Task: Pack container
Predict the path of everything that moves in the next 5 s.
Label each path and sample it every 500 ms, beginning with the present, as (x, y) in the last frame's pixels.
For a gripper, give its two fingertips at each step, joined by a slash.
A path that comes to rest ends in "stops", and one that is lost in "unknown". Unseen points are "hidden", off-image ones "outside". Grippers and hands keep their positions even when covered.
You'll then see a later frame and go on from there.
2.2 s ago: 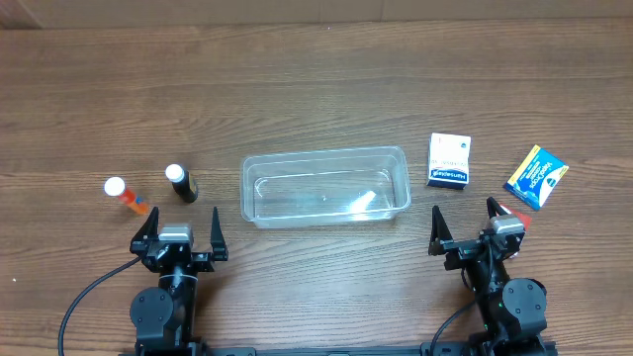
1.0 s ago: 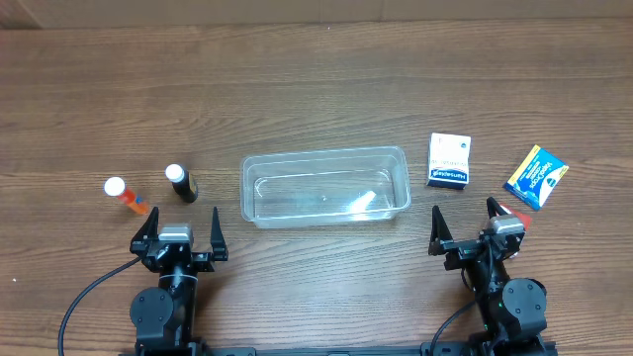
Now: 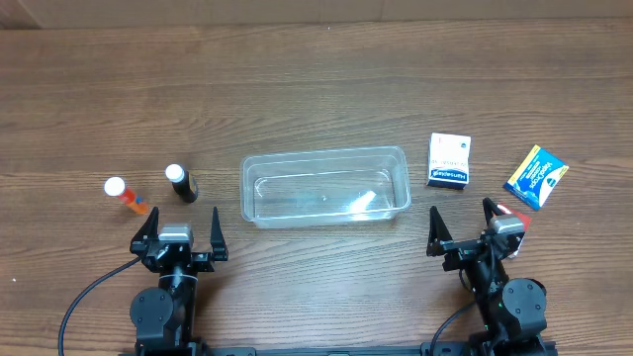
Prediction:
robot's left gripper: (159, 210)/(214, 210) (153, 213)/(210, 213) (142, 185)/(201, 182) (154, 182)/(210, 176) (147, 172)/(198, 160) (164, 184)/(204, 174) (173, 185)/(197, 180) (175, 185)/(191, 181) (175, 184)/(186, 182) (198, 164)/(210, 164) (241, 187)/(253, 187)
robot's right gripper: (434, 210)/(483, 201) (436, 205)/(483, 201) (427, 171)/(478, 173) (426, 175)/(476, 176) (426, 174)/(476, 175) (426, 174)/(476, 175) (426, 175)/(476, 175) (426, 174)/(476, 175) (426, 175)/(476, 175) (435, 171)/(485, 174) (434, 171)/(484, 174)

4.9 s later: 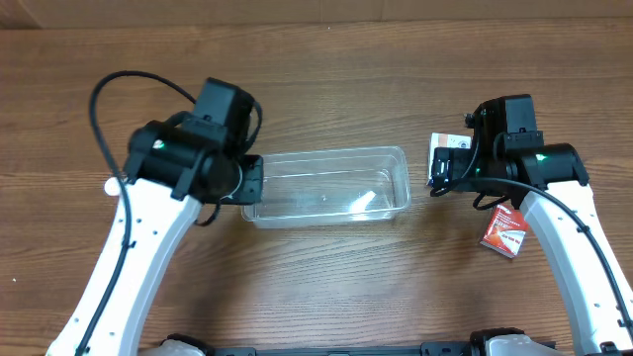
robot's left gripper: (237, 188)/(249, 188) (255, 185)/(266, 185) (260, 187)/(270, 187) (250, 186)/(279, 187) (249, 187)/(279, 187) (233, 186)/(284, 186) (114, 164)/(170, 134) (76, 189)/(121, 154) (112, 204)/(144, 181) (123, 198)/(135, 190) (126, 198)/(135, 192)

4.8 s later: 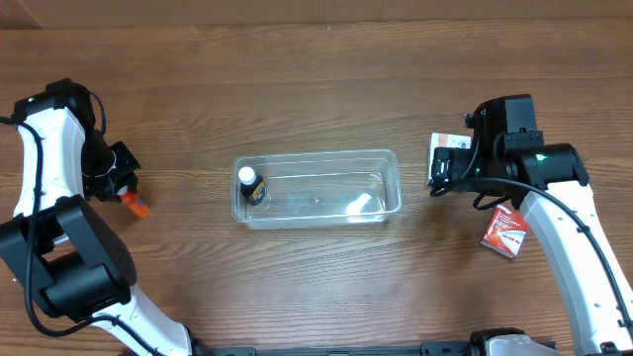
orange tube with white cap: (131, 199) (148, 178) hidden (251, 200) (249, 201) (242, 201) stops
robot's left gripper: (125, 199)/(134, 192) (144, 178)/(154, 173) (223, 176)/(236, 174) (240, 198)/(251, 197) (237, 202)/(263, 200) (230, 203)/(270, 199) (221, 181)/(272, 176) (183, 139)/(243, 130) (109, 141)/(169, 117) (115, 141)/(171, 116) (116, 141)/(172, 116)
robot's right gripper: (434, 171)/(484, 174) (434, 171)/(484, 174) (434, 171)/(484, 174) (434, 171)/(484, 174) (434, 171)/(484, 174) (434, 171)/(484, 174) (434, 171)/(484, 174) (438, 160)/(489, 165) (459, 120)/(510, 129) (439, 145)/(485, 150) (431, 157)/(475, 163)

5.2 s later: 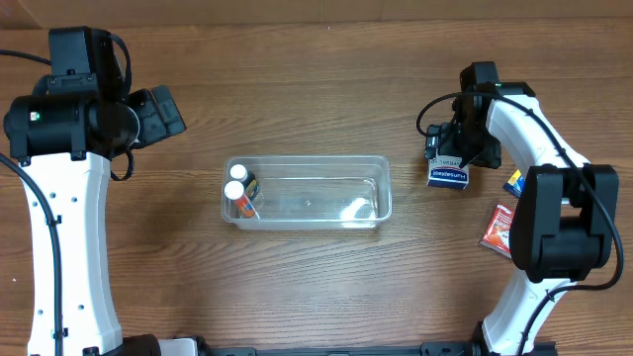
white Hansaplast box: (449, 161) (451, 163) (453, 163) (451, 155) (449, 147) (441, 143) (393, 169) (351, 191) (350, 195) stops
robot's right gripper: (430, 158)/(474, 163) (426, 160)/(469, 166) (430, 165)/(474, 170) (434, 166)/(470, 170) (440, 167)/(466, 170) (422, 144)/(452, 143) (344, 182)/(375, 177) (335, 195)/(365, 191) (332, 198)/(369, 192) (339, 194)/(375, 189) (503, 101)/(553, 131)

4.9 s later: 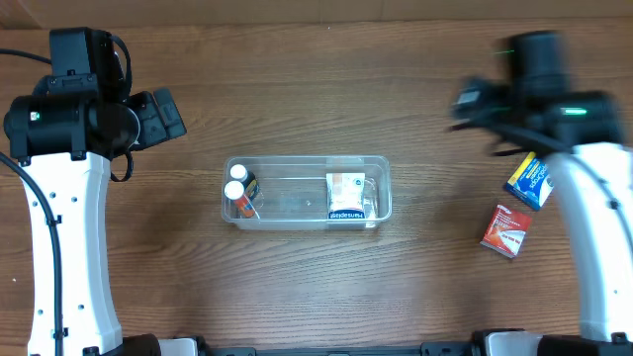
blue and yellow VapoDrops box: (536, 177) (536, 177) (536, 177) (536, 177) (535, 178) (531, 174) (513, 154) (495, 134) (417, 136) (335, 164) (306, 185)
robot's right gripper: (467, 102)/(520, 126) (545, 143)/(584, 176) (523, 165)/(561, 194) (522, 165)/(560, 193) (518, 166)/(556, 194) (514, 170)/(551, 198) (515, 176)/(543, 198) (509, 147)/(540, 167) (390, 146)/(429, 149) (292, 184)/(330, 181) (288, 197)/(324, 194)

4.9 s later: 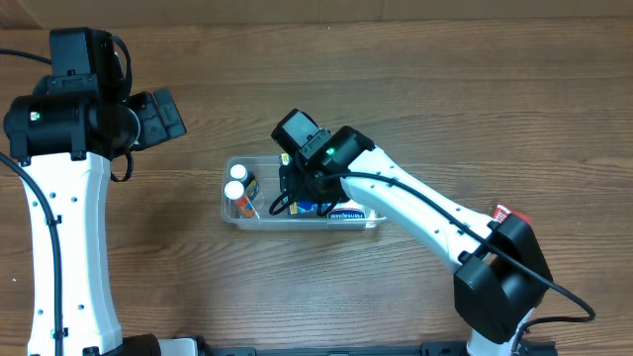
robot's right gripper: (289, 195)/(324, 192) (286, 199)/(326, 196) (286, 199)/(327, 197) (336, 180)/(361, 180) (363, 166)/(379, 166) (366, 164)/(383, 164) (404, 137)/(458, 146) (493, 168)/(541, 199) (502, 202)/(545, 230) (485, 215)/(527, 238) (484, 226)/(516, 243)

